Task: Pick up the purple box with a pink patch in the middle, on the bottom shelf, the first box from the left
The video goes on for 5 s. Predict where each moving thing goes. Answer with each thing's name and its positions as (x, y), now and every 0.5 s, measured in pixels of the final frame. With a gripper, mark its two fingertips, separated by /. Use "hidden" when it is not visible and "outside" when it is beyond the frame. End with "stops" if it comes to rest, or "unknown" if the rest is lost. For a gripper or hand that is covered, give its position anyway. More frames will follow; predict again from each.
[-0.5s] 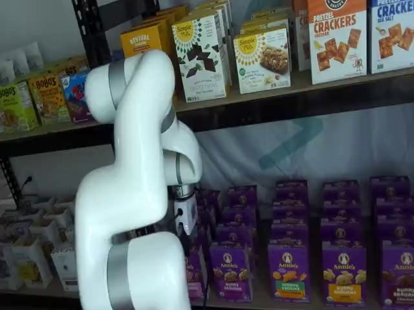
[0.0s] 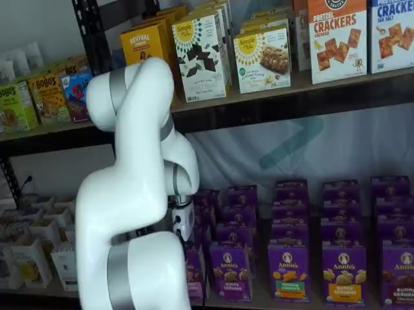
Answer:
robot gripper: (185, 262)/(181, 258) (186, 263)/(183, 259) (188, 264)/(185, 259) (186, 267)/(185, 261) (184, 270)/(185, 263) stops

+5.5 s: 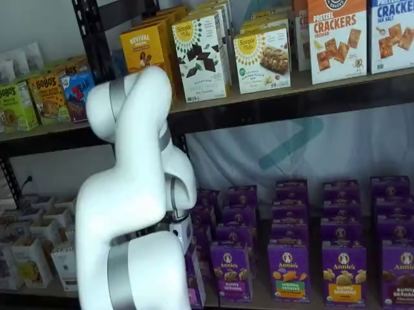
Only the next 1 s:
purple box with pink patch: (181, 279) (181, 276) (182, 266)
robot gripper: (179, 271)/(181, 266) (177, 267)/(180, 262) (176, 256)/(180, 251)

